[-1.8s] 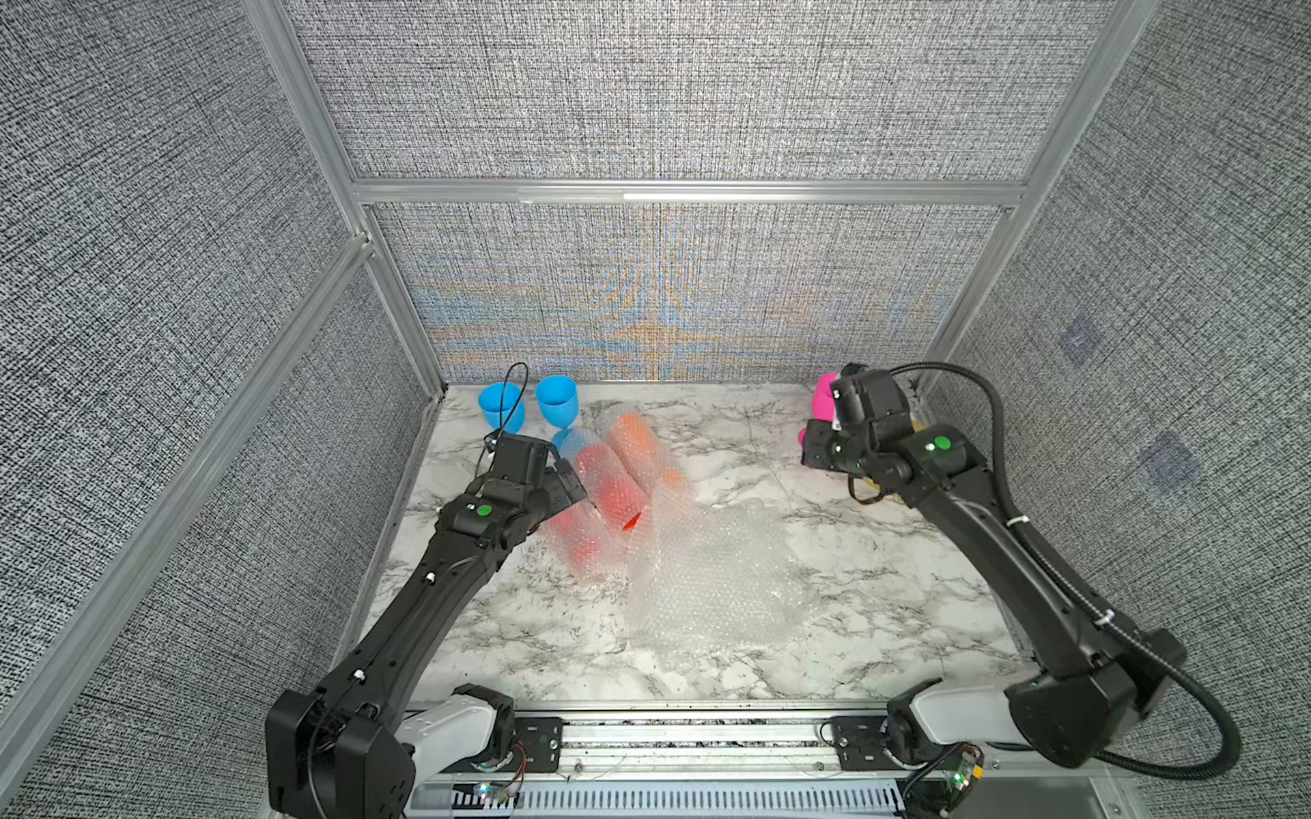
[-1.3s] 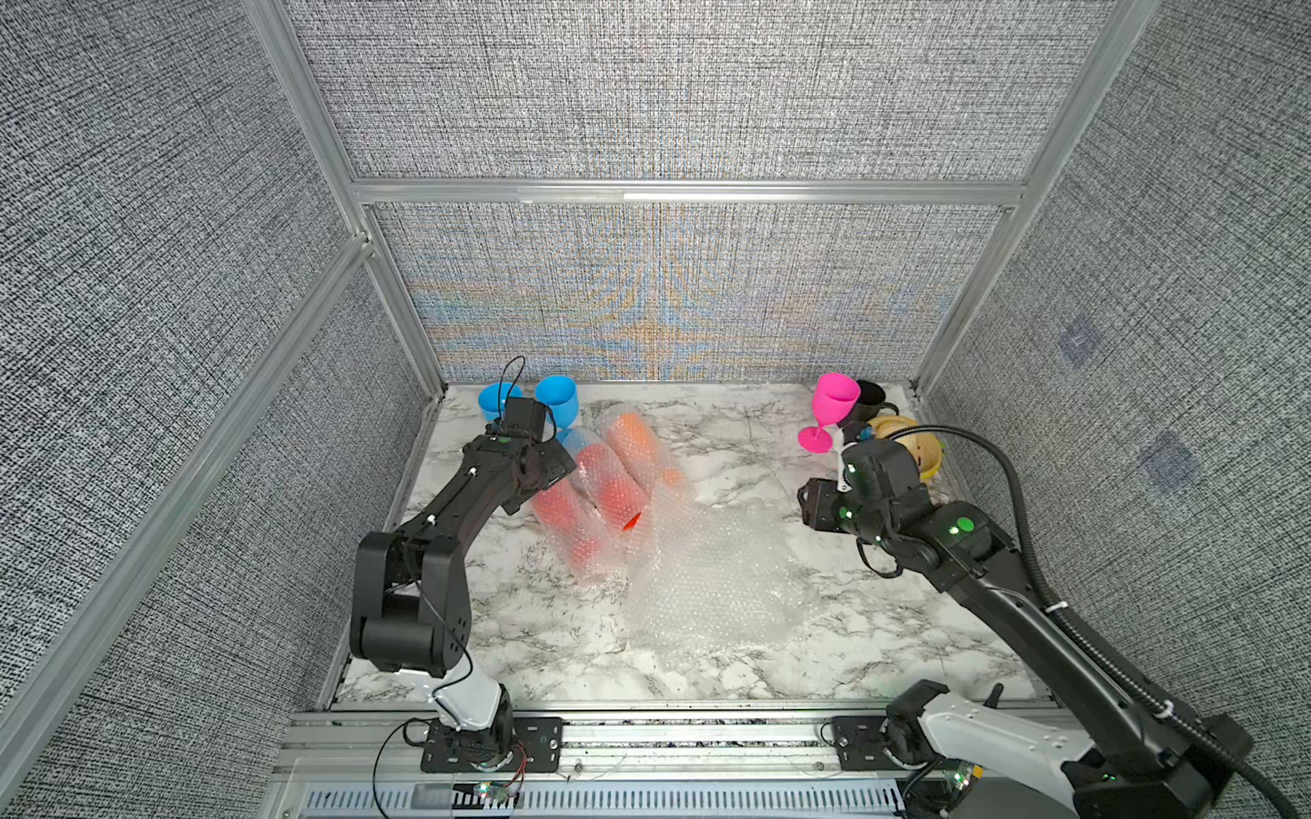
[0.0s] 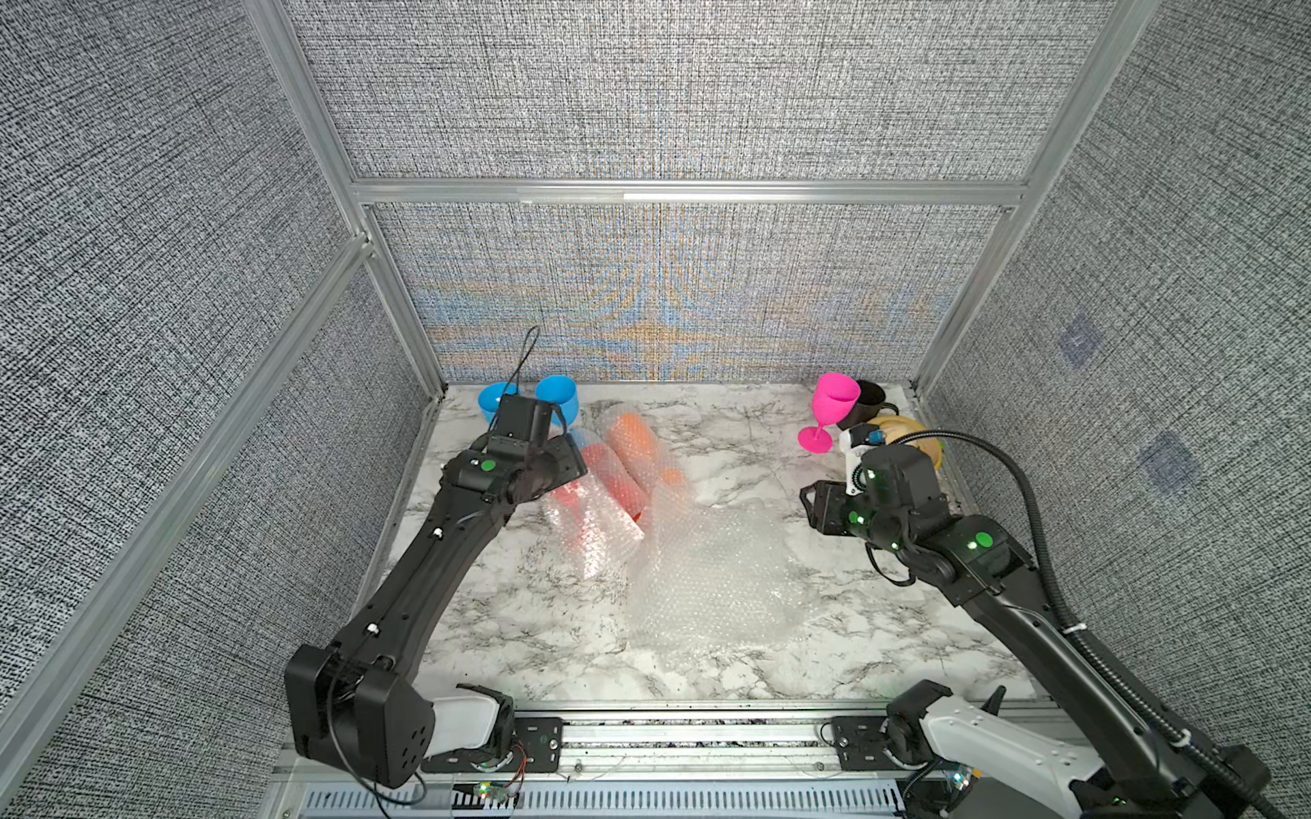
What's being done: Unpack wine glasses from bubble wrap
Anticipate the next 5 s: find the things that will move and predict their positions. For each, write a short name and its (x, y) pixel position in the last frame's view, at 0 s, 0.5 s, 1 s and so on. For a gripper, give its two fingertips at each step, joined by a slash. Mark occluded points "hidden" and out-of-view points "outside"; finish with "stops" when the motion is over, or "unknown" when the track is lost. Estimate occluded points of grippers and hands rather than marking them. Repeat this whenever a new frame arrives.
red wine glass: (586, 524) (696, 528) (737, 536) (727, 551) (707, 560) (712, 562) (727, 557) (727, 553) stops
clear bubble wrap: (588, 526) (694, 532) (740, 538) (727, 551) (707, 560) (714, 564) stops
robot's left gripper: (545, 471)/(579, 456) (700, 494)/(724, 490) (738, 502)/(755, 495) (726, 523)/(747, 516) (682, 522)/(716, 520) (687, 530)/(725, 529) (674, 517)/(721, 518) (660, 499)/(708, 505) (699, 516)/(746, 524) (740, 549)/(785, 555) (677, 533)/(729, 542)
robot's right gripper: (803, 493)/(831, 495) (781, 532)/(803, 534) (756, 546)/(769, 547) (756, 558)/(756, 558) (746, 565)/(746, 565) (755, 565)/(756, 565) (763, 573)/(764, 573) stops

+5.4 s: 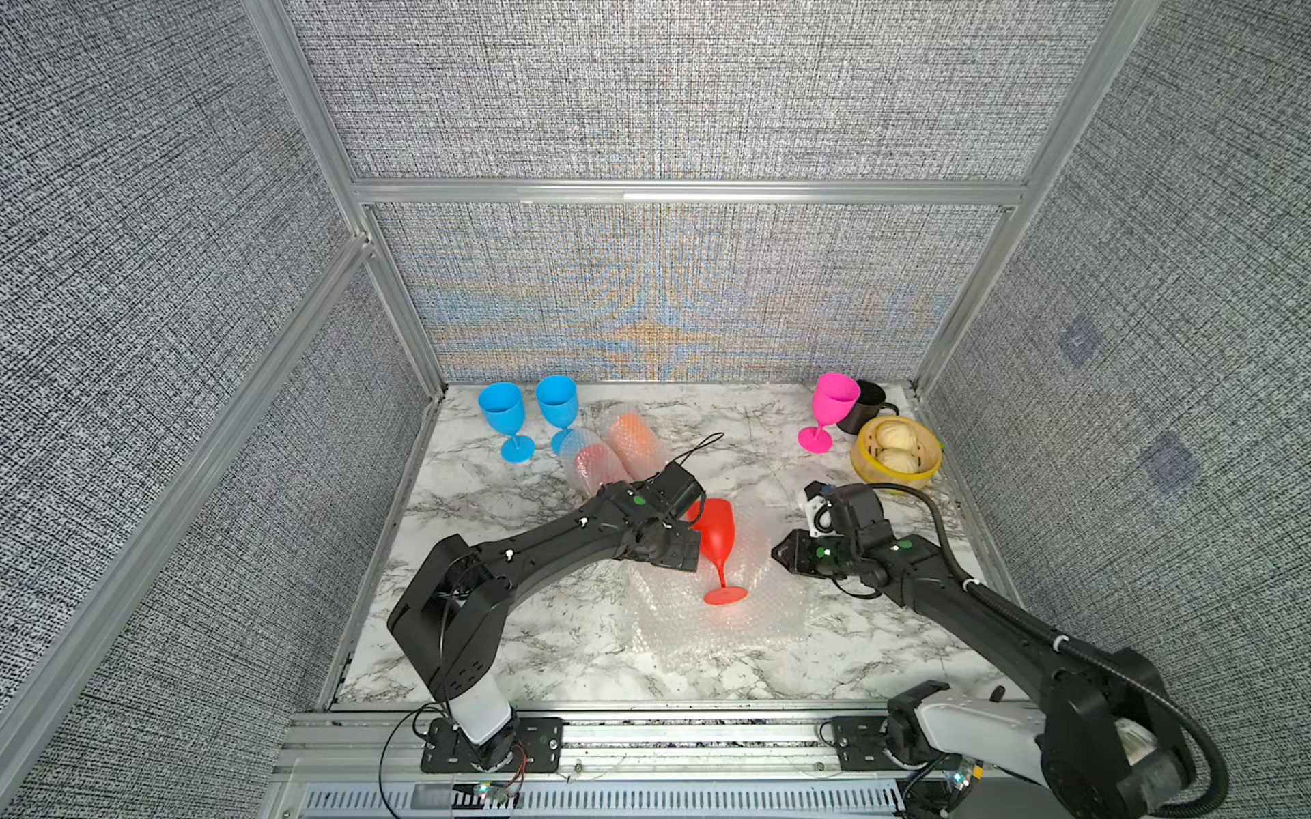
red wine glass: (719, 549) (721, 549) (719, 549) (721, 532) (727, 506) (732, 491) (737, 490) (746, 484) (752, 476) (743, 471) (741, 469)
robot's left gripper: (637, 549)/(689, 558) (643, 550)/(694, 553) (640, 546)/(690, 544) (625, 513)/(677, 506) (652, 549)/(691, 529) (710, 543)/(723, 524) (727, 528)/(730, 519) (738, 524)/(739, 519) (739, 512)/(739, 511) (715, 498)/(716, 498) (713, 490)/(713, 489)
robot's right gripper: (771, 553)/(780, 555) (733, 561)/(752, 560) (711, 577)/(723, 576) (720, 560)/(722, 560) (725, 537)/(727, 536) (724, 519)/(726, 518) (725, 518)/(727, 516) (733, 511)/(735, 509) (728, 511)/(745, 496) (730, 552)/(742, 533) (753, 515)/(762, 517)

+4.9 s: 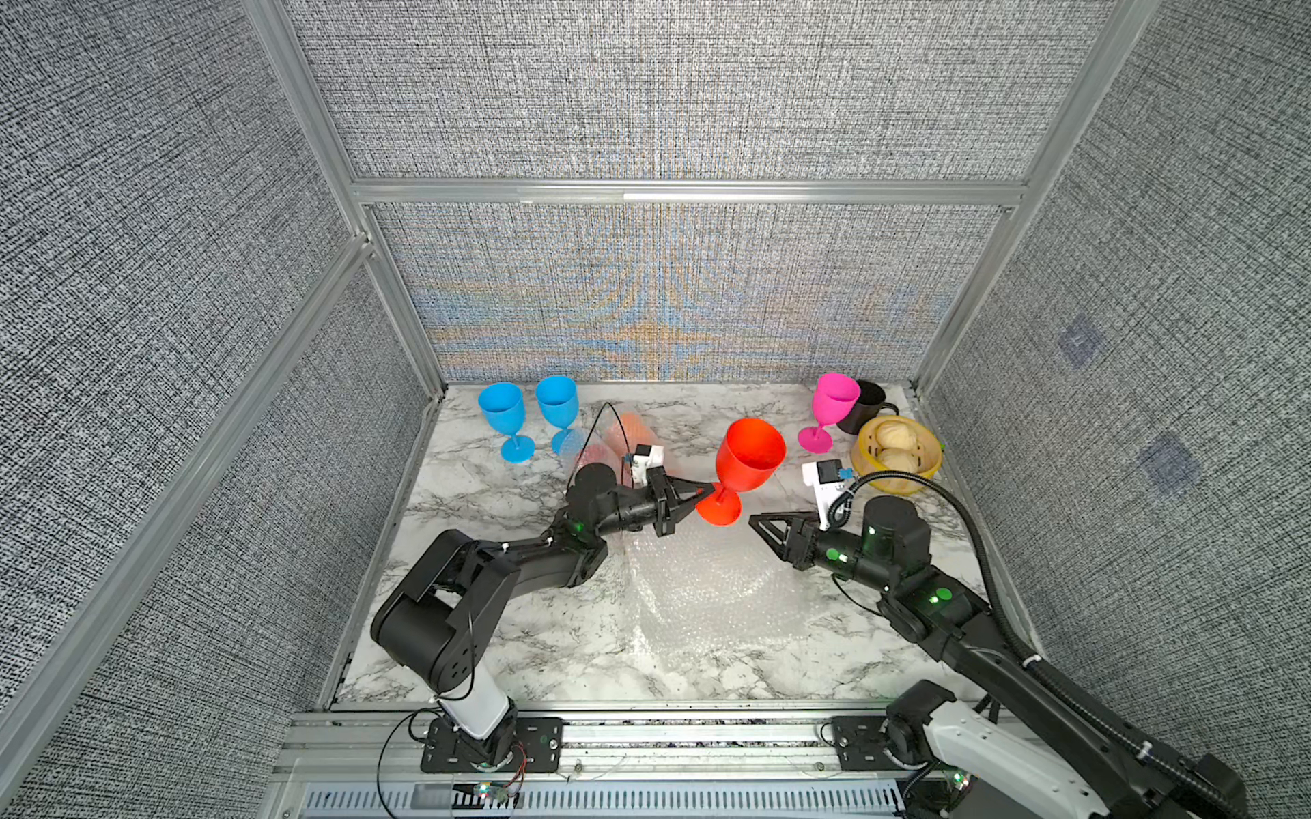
red wine glass: (742, 469) (738, 467) (719, 457) (756, 445) (782, 436) (771, 431) (771, 429) (778, 432) (787, 437) stops
robot's left gripper: (713, 490)/(713, 489) (715, 489)/(715, 488) (716, 483)/(716, 482) (712, 491)/(715, 474) (689, 498)/(705, 490) (687, 503)/(704, 499) (684, 501)/(700, 495) (684, 499)/(699, 492) (682, 497)/(697, 490) stops
robot's right gripper: (750, 518)/(760, 517) (742, 503)/(745, 512) (734, 488)/(734, 489) (774, 464)/(774, 464) (813, 476)/(813, 476) (794, 461)/(794, 461) (797, 460)/(797, 460) (797, 465)/(798, 466) (797, 467)/(799, 473) (804, 471)/(809, 483) (806, 486)/(808, 491)

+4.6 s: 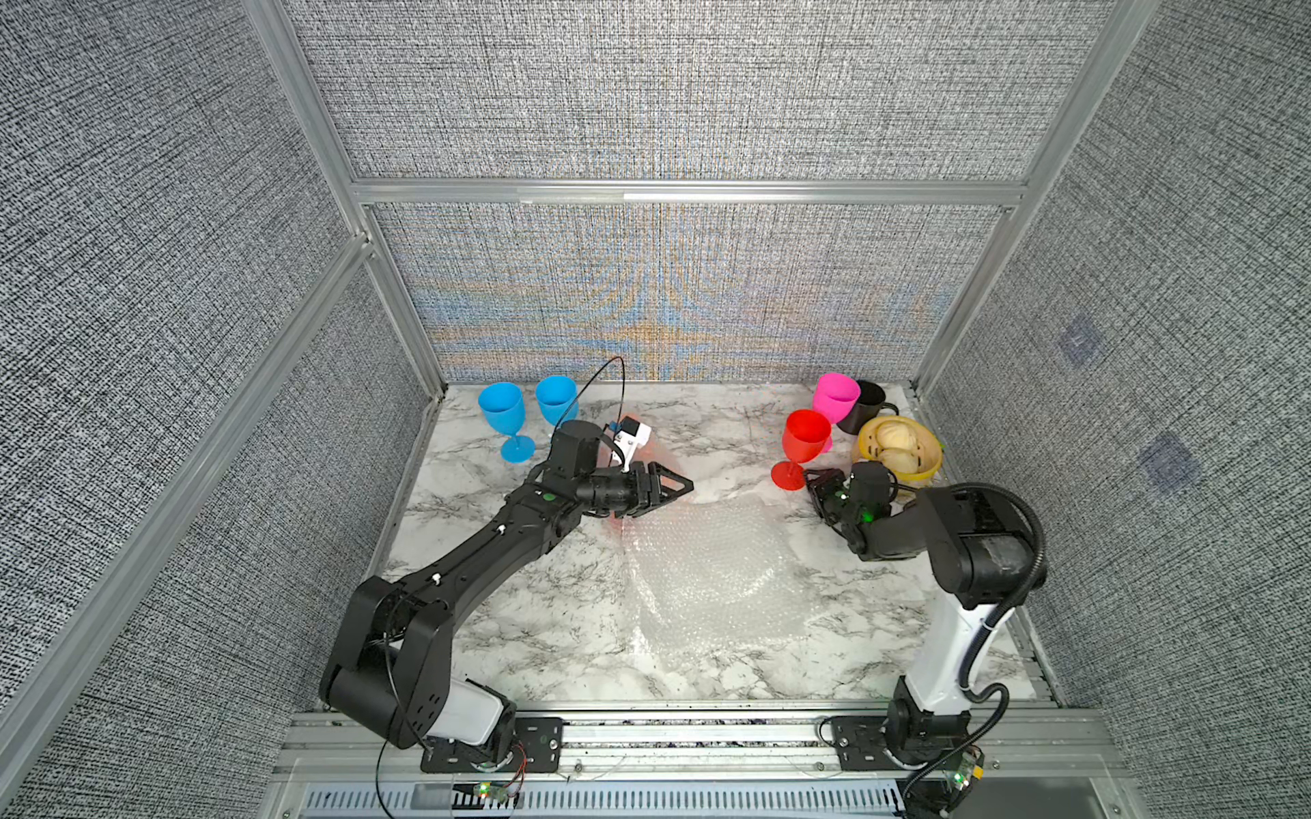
red wine glass: (801, 446) (794, 439) (787, 432) (782, 425) stops
red wine glass: (610, 487) (610, 487) (610, 487) (610, 487) (610, 487) (610, 487) (610, 487) (606, 487) (602, 473) (600, 446) (682, 524)
clear bubble wrap: (604, 479) (604, 479) (604, 479) (604, 479) (604, 479) (604, 479) (604, 479) (602, 480) (598, 466) (595, 438) (681, 517)
robot's left gripper: (677, 494)/(692, 486) (674, 494)/(688, 486) (672, 496)/(687, 487) (660, 492)/(676, 483) (600, 494)/(642, 480) (569, 487)/(614, 462) (594, 510)/(634, 484) (605, 516)/(637, 494) (577, 520)/(610, 500) (558, 486)/(596, 467) (670, 555)/(711, 547)
robot's right gripper: (806, 472)/(811, 485) (801, 488)/(801, 491) (786, 472)/(787, 474) (784, 462)/(787, 469) (759, 487)/(764, 490) (748, 531)/(756, 530) (759, 557)/(768, 556) (756, 559)/(765, 558) (755, 557)/(763, 557) (752, 548)/(760, 548) (774, 552)/(783, 552)

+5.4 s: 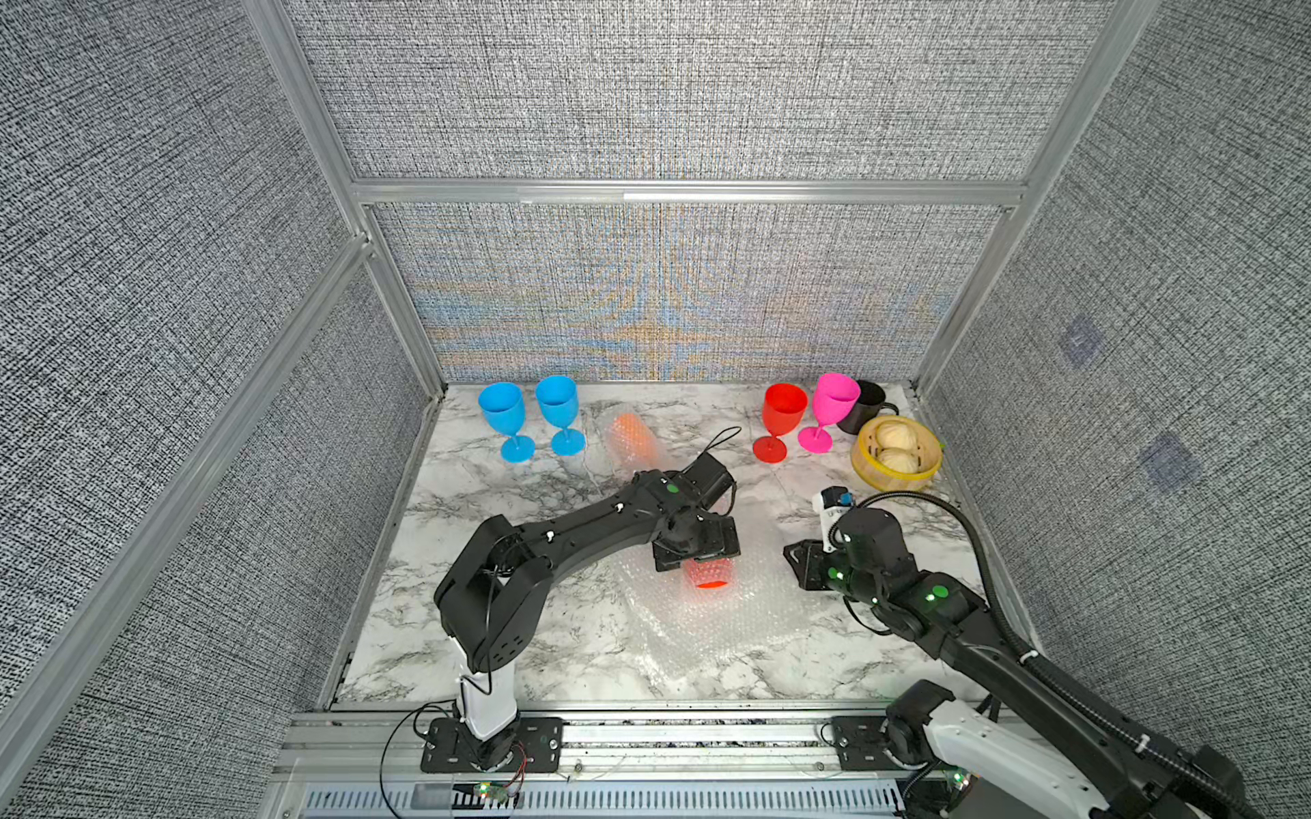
red wine glass: (707, 538) (736, 539) (741, 544) (740, 545) (744, 547) (745, 548) (747, 549) (745, 545) (737, 550) (727, 567) (727, 567)
clear bubble wrap: (707, 532) (736, 533) (739, 536) (738, 537) (742, 539) (743, 540) (745, 541) (743, 539) (736, 542) (727, 557) (729, 559)
robot's left gripper: (683, 564)/(733, 553) (663, 555)/(715, 541) (621, 558)/(671, 540) (620, 553)/(669, 536) (636, 560)/(683, 544) (624, 552)/(668, 531) (589, 564)/(630, 537) (589, 566)/(630, 539) (614, 558)/(655, 534) (661, 569)/(704, 552) (692, 566)/(724, 552)
robot's right gripper: (784, 551)/(793, 551) (766, 546)/(779, 547) (725, 540)/(747, 534) (737, 538)/(737, 538) (740, 542)/(741, 542) (726, 540)/(748, 531) (712, 549)/(731, 532) (735, 532)/(735, 531) (739, 530)/(740, 530) (733, 555)/(733, 555) (727, 553)/(728, 553)

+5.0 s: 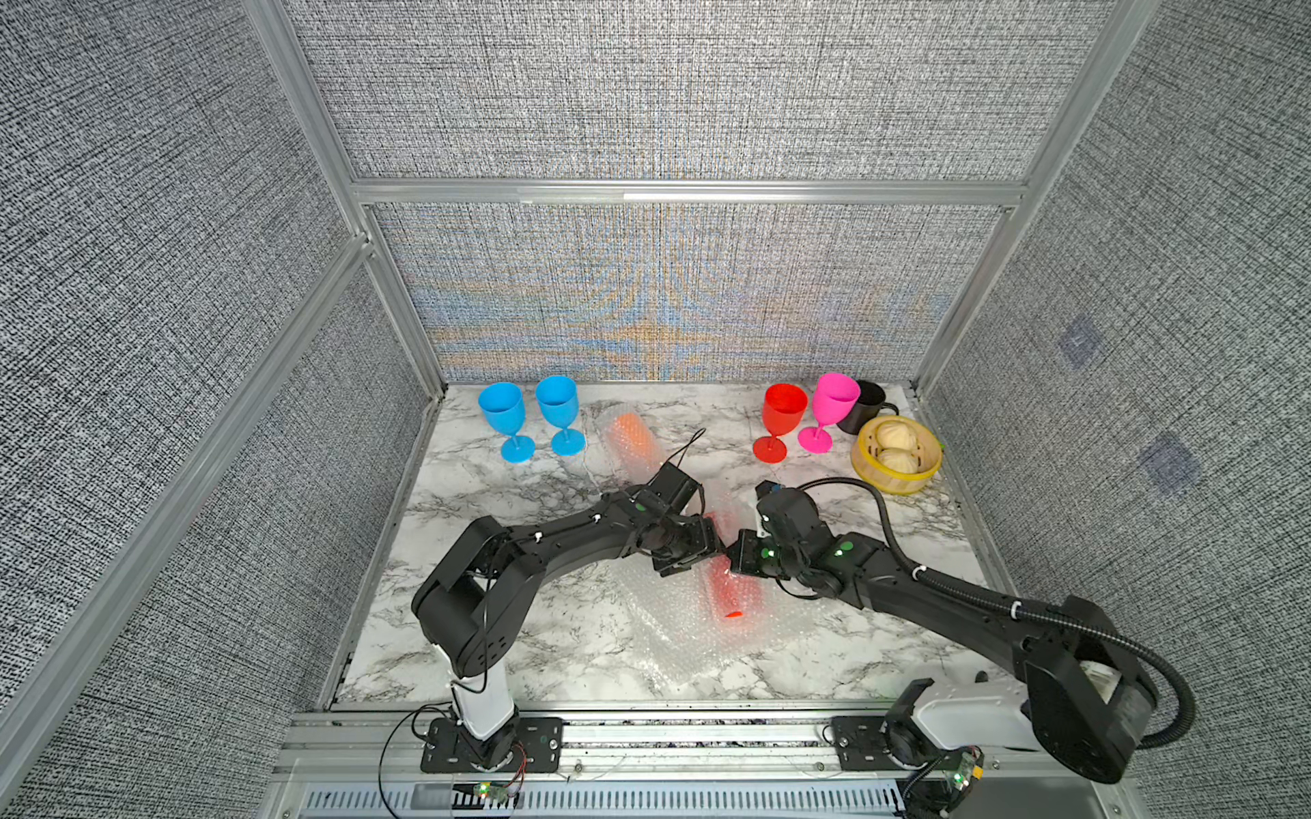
robot's left gripper: (692, 566)/(724, 552) (715, 552)/(718, 551) (706, 554)/(707, 554) (694, 556)/(695, 555) (675, 561)/(694, 555) (651, 533)/(680, 527) (681, 556)/(709, 551) (668, 572)/(695, 567) (655, 537)/(684, 543) (706, 495)/(726, 517) (711, 505)/(726, 526)
robot's right gripper: (727, 553)/(728, 553) (734, 549)/(735, 549) (762, 547)/(763, 547) (783, 546)/(783, 546) (774, 549)/(775, 549) (765, 550)/(765, 550) (765, 547)/(772, 548) (775, 525)/(792, 526) (745, 558)/(762, 556) (759, 553)/(775, 552) (760, 549)/(777, 549)

